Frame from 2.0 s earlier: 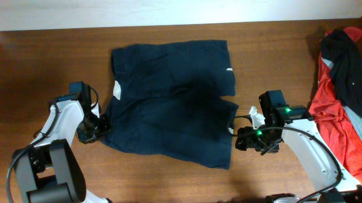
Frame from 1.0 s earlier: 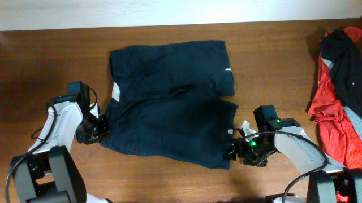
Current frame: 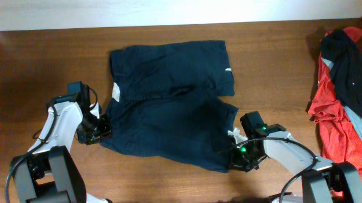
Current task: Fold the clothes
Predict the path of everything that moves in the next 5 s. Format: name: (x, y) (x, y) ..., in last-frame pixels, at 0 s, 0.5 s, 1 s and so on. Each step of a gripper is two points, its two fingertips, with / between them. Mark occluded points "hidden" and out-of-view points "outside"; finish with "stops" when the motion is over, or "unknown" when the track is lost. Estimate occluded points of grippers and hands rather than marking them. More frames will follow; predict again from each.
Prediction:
navy blue shorts: (171, 104) (172, 103) (173, 102) (173, 101) (170, 108) (165, 113) (155, 109) (156, 107) stops
robot's left gripper: (100, 141)/(111, 137) (99, 146)/(115, 139) (109, 156)/(120, 151) (111, 154)/(112, 154) (97, 140)/(97, 140) (88, 115)/(88, 115) (93, 90)/(93, 90) (83, 84)/(100, 79) (73, 105)/(95, 97) (68, 108)/(89, 98) (69, 109)/(90, 99)
robot's right gripper: (227, 168)/(227, 168) (240, 147)/(240, 147) (240, 147)/(240, 147) (244, 150)/(244, 150) (260, 145)/(261, 145) (247, 103)/(247, 103) (226, 79)/(226, 79) (217, 68)/(229, 69) (224, 93)/(238, 93) (210, 109)/(222, 107) (218, 112)/(218, 112)

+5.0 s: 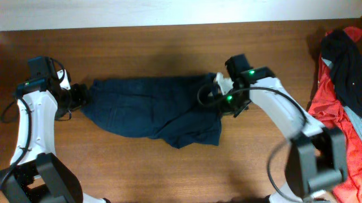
navy blue shorts: (158, 108) (167, 114) (169, 118) (170, 117) (172, 116) (176, 111) stops
robot's left gripper: (69, 109)/(90, 99) (69, 109)/(90, 99) (80, 99)/(102, 94) (96, 91)/(110, 92) (121, 81)/(121, 81) (127, 75)/(133, 76) (96, 73)/(117, 73) (105, 89)/(123, 91) (114, 88)/(123, 91) (120, 105)/(120, 105) (109, 94)/(109, 94)
robot's right gripper: (218, 112)/(218, 112) (227, 129)/(227, 129) (235, 132)/(236, 132) (235, 132)/(236, 132) (236, 133)/(236, 133) (232, 132)/(240, 132) (234, 113)/(237, 113) (217, 103)/(217, 103) (217, 108)/(217, 108) (223, 109)/(223, 109) (229, 108)/(229, 108)

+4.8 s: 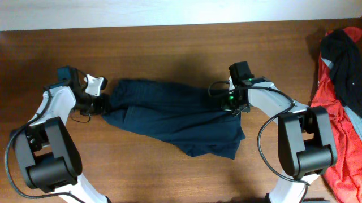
navy blue shorts: (179, 116) (178, 109) (179, 112) (186, 116) (189, 117) (191, 118) (182, 118) (169, 117) stops
robot's left gripper: (111, 108)/(111, 108) (108, 80)/(113, 79) (108, 92)/(108, 92) (102, 97)/(107, 97) (122, 114)/(122, 114) (141, 107)/(141, 107) (134, 109)/(134, 109) (117, 105)/(117, 105) (124, 87)/(124, 87) (126, 93)/(126, 93) (123, 93)/(124, 93)
robot's right gripper: (227, 108)/(227, 108) (232, 108)/(232, 108) (233, 108)/(233, 108) (240, 108)/(240, 108) (243, 109)/(244, 109) (244, 111)/(244, 111) (245, 111)/(245, 111) (218, 104)/(218, 104) (212, 125)/(212, 125) (229, 138)/(229, 138) (243, 131)/(243, 131)

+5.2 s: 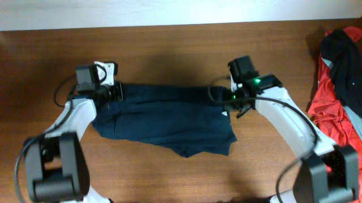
navy blue shorts: (168, 117) (168, 117) (169, 117) (170, 117) (174, 116) (177, 116) (182, 116) (186, 117) stops
robot's left gripper: (120, 85)/(124, 84) (123, 92)/(126, 92) (127, 97)/(129, 97) (128, 97)/(129, 97) (127, 97)/(130, 97) (128, 97)/(131, 97) (124, 90)/(128, 90) (151, 99)/(151, 99) (156, 96)/(156, 96) (139, 84)/(139, 84) (130, 75)/(131, 75)
robot's right gripper: (229, 101)/(229, 101) (208, 96)/(208, 96) (228, 101)/(228, 101) (243, 95)/(243, 95) (213, 88)/(213, 88) (237, 95)/(237, 95) (252, 98)/(252, 98) (218, 102)/(218, 102) (212, 135)/(212, 135) (227, 149)/(227, 149) (228, 139)/(228, 139)

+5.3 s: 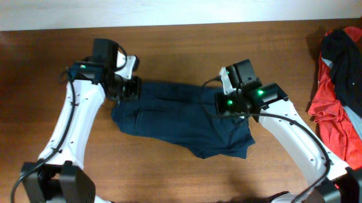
navy blue shorts: (185, 117) (189, 117) (187, 117) (186, 107) (216, 97) stops
robot's left gripper: (138, 93)/(139, 93) (143, 121)/(143, 121) (139, 122)/(139, 122) (140, 122)/(140, 122) (136, 124)/(136, 124) (152, 125)/(154, 125) (169, 120)/(173, 122) (171, 125)/(173, 126) (145, 119)/(149, 119) (137, 116)/(142, 115) (135, 122)/(146, 119)
robot's right gripper: (218, 104)/(218, 104) (186, 104)/(186, 104) (166, 121)/(166, 121) (182, 116)/(182, 116) (218, 107)/(219, 107) (207, 109)/(213, 108) (196, 115)/(202, 114) (196, 117)/(203, 115) (183, 123)/(188, 121) (170, 135)/(175, 132) (168, 133)/(172, 131)

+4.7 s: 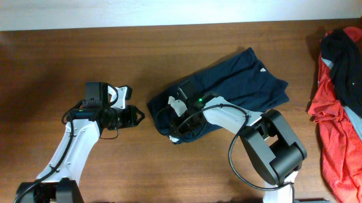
navy blue shorts: (218, 98) (217, 97) (217, 97) (218, 97) (222, 96) (221, 96) (218, 97) (219, 98) (219, 99) (193, 95) (166, 90)
robot's left gripper: (137, 117)/(143, 116) (135, 124)/(150, 117) (151, 128)/(164, 117) (156, 123)/(168, 110) (168, 121)/(177, 112) (160, 119)/(164, 114) (154, 130)/(163, 118) (158, 123)/(169, 115) (167, 119)/(170, 116) (149, 124)/(150, 124) (121, 98)/(122, 98)
robot's right gripper: (170, 133)/(175, 131) (165, 124)/(169, 122) (176, 112)/(185, 108) (181, 112)/(190, 108) (182, 113)/(191, 109) (188, 119)/(189, 118) (183, 120)/(184, 120) (182, 122)/(183, 122) (183, 124)/(183, 124) (189, 125)/(190, 125) (187, 105)/(188, 105)

